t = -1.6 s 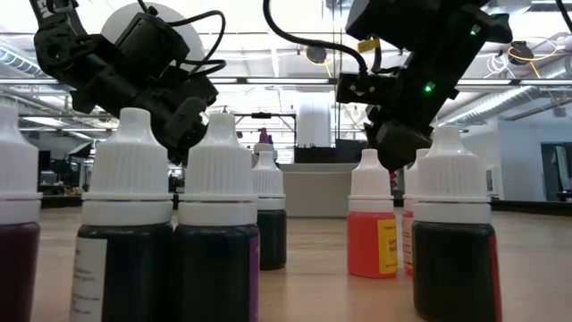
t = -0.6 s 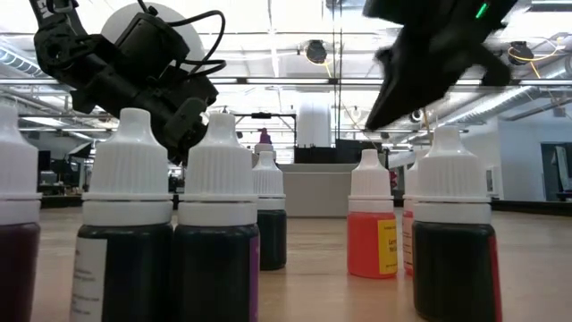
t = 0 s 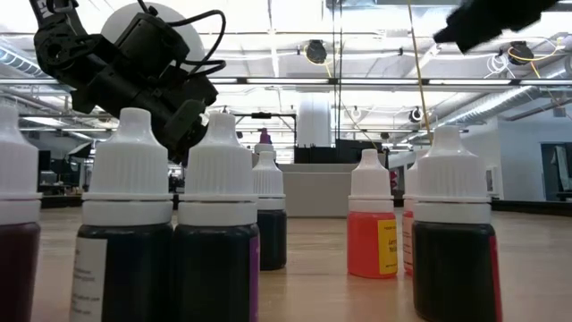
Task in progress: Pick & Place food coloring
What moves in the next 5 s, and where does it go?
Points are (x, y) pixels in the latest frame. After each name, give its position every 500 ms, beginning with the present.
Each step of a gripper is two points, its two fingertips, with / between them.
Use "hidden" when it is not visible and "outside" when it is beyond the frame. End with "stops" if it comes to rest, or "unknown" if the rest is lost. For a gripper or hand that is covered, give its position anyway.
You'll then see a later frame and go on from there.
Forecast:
robot's left gripper: (239, 173)/(240, 173) (239, 173)/(240, 173) (240, 172)/(240, 172) (240, 172)/(240, 172) (239, 174)/(239, 173) (242, 139)/(242, 138) outside outside outside outside outside
robot's right gripper: (438, 42)/(438, 42) (460, 51)/(460, 51) (476, 28)/(476, 28) (475, 42)/(475, 42) (469, 56)/(469, 56) (469, 61)/(469, 61) (469, 59)/(469, 59) (465, 56)/(465, 56) (452, 73)/(452, 73) stops

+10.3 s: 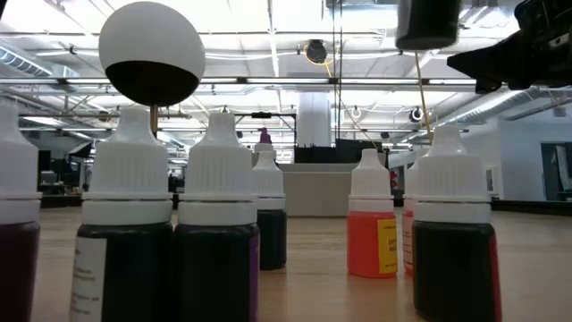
black-capped food coloring bottle: (428, 7) hidden hidden hidden hidden (291, 17) (288, 51) (288, 68) (291, 76) (296, 87) (301, 98)
robot's left gripper: outside outside outside outside outside outside (285, 33)/(292, 21) (289, 53)/(296, 44) (289, 60)/(297, 52) (300, 70)/(306, 63) (308, 82)/(312, 79)

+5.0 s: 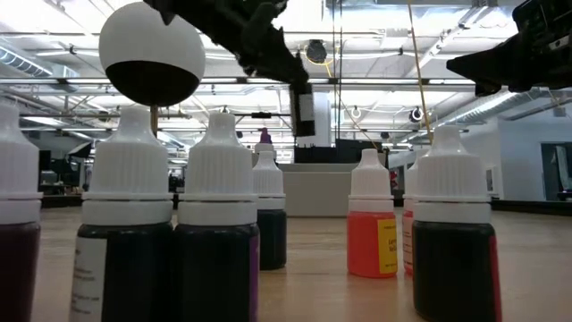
black-capped food coloring bottle: (301, 98) (310, 128) (305, 136) (303, 137) (302, 138) (299, 148) (297, 160) (290, 169) (290, 170) stops
robot's left gripper: (308, 82)/(312, 79) (316, 111)/(319, 110) (311, 120)/(314, 119) (309, 122)/(313, 121) (310, 121)/(314, 120) (304, 130)/(308, 130) (304, 147)/(310, 147) (297, 148)/(305, 148) stops

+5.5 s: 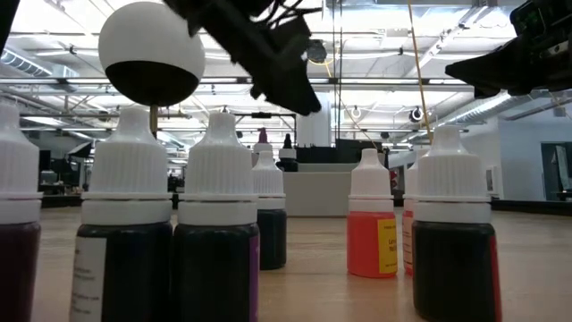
robot's left gripper: (313, 116)/(322, 112) (299, 84)/(300, 77) (300, 120)/(301, 119) (298, 144)/(298, 143) (293, 154)/(293, 154) stops

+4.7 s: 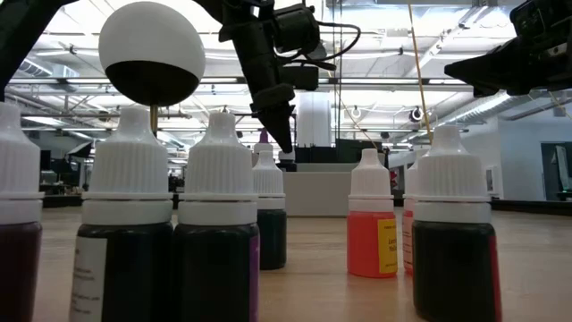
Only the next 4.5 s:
robot's left gripper: (291, 155)/(291, 157) (293, 153)/(295, 154) (291, 95)/(293, 92) outside outside (161, 4)/(161, 3) (148, 27)/(148, 27) (145, 65)/(143, 64) (144, 67)/(141, 65) (151, 82)/(149, 81)
robot's right gripper: (450, 89)/(450, 89) (450, 89)/(450, 89) (450, 90)/(450, 90) (449, 95)/(449, 95) (449, 96)/(449, 96) (449, 93)/(449, 93) (449, 90)/(449, 90) (449, 91)/(449, 91) (452, 114)/(452, 114) (448, 85)/(448, 85)

